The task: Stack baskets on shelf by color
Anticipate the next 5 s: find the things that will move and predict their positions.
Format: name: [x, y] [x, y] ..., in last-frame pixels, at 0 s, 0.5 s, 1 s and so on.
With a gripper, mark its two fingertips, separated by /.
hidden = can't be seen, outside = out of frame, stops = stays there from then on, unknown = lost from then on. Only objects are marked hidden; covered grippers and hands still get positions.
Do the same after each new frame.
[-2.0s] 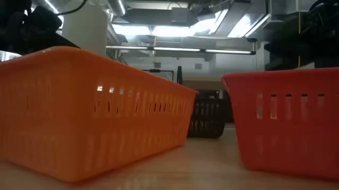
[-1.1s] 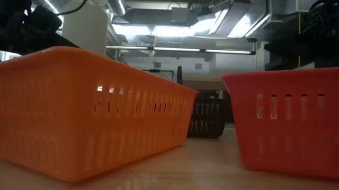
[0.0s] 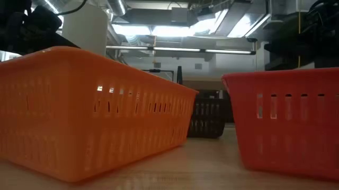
robot's right gripper: [266, 44]/[260, 47] [266, 43]/[260, 48] [266, 43]/[260, 48] [266, 43]/[260, 48] [266, 43]/[260, 49] [269, 42]/[262, 48] [271, 42]/[263, 48] [270, 42]/[263, 48] [273, 42]/[264, 47] stops

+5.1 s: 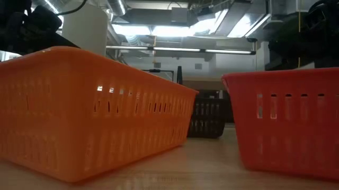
orange slotted basket: hidden hidden hidden hidden hidden hidden hidden hidden hidden [229, 16] [210, 20]
robot's left gripper: [86, 54]/[85, 52] [86, 54]/[85, 52] [91, 42]/[91, 39] [91, 40]/[91, 37] stops
robot's right gripper: [273, 42]/[264, 47] [273, 42]/[264, 47] outside/[280, 5] outside [287, 77]/[287, 81] [279, 106]/[281, 105] [278, 117]/[280, 114] [283, 126]/[283, 125] [272, 110]/[271, 110] [223, 20]/[223, 20] [212, 30]/[212, 30]

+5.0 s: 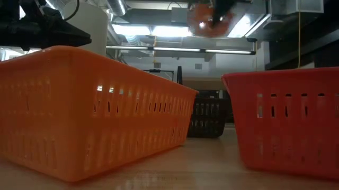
orange slotted basket: [210, 20] [255, 38] [286, 50] [274, 65] [273, 70] [275, 72] stops
robot's right gripper: [212, 30]/[212, 30] [260, 35]/[260, 35] [280, 55]/[280, 55] [269, 67]/[269, 67] [271, 71]/[270, 71] [278, 70]/[276, 67] [280, 67]/[278, 65] [274, 58]/[272, 55] [280, 32]/[280, 38] outside/[330, 28] outside

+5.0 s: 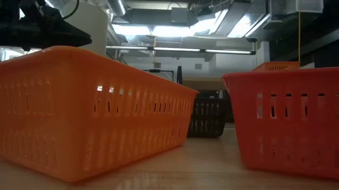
black slotted basket: [202, 118] [202, 118] [194, 117] stops
red slotted basket: [289, 121] [289, 121] [278, 120] stops
robot's right gripper: outside outside [277, 114]/[271, 108] [277, 86]/[272, 87] [337, 89]/[319, 92] outside/[337, 116] [306, 102]/[298, 96] [307, 85]/[293, 81] [295, 109]/[284, 104] [275, 104]/[274, 103] [249, 1]/[249, 1]

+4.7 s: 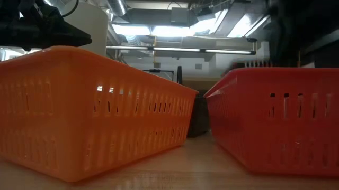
black slotted basket: [194, 117] [194, 117] [194, 117] [194, 117] [194, 117] [194, 117] [194, 117] [194, 117] [194, 117] [194, 116] [200, 108]
black slotted basket: [254, 76] [249, 73] [243, 70] [239, 68] [239, 70] [239, 72] stops
robot's right gripper: [272, 68]/[271, 67] outside [240, 38]/[240, 38] [243, 58]/[243, 58] [243, 59]/[243, 59] [245, 59]/[243, 57] [242, 57]/[241, 56] [220, 29]/[217, 33] [173, 82]/[173, 83] [164, 104]/[166, 104] [188, 115]/[188, 115]

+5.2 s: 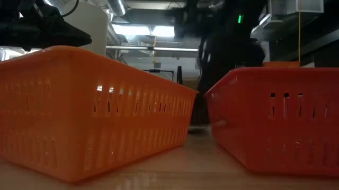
black slotted basket: [204, 103] [206, 16] [247, 29] [248, 45] [242, 58] [238, 60] [240, 60] [240, 64] [241, 68] [241, 70] [241, 71]
robot's left gripper: [90, 39]/[89, 36] [90, 39]/[89, 36] [91, 39]/[90, 37] [91, 40]/[90, 38] [91, 40]/[90, 38] [91, 40]/[90, 38] [91, 40]/[90, 38] [91, 40]/[90, 38] [91, 40]/[90, 38] [91, 33]/[90, 31] outside
robot's right gripper: [195, 105]/[195, 105] [213, 18]/[213, 18] [251, 20]/[251, 20] [250, 43]/[250, 43] [246, 55]/[246, 55] [242, 55]/[242, 54] [243, 54]/[242, 53] [245, 50]/[244, 48] [247, 53]/[246, 51] [235, 31]/[234, 33] outside

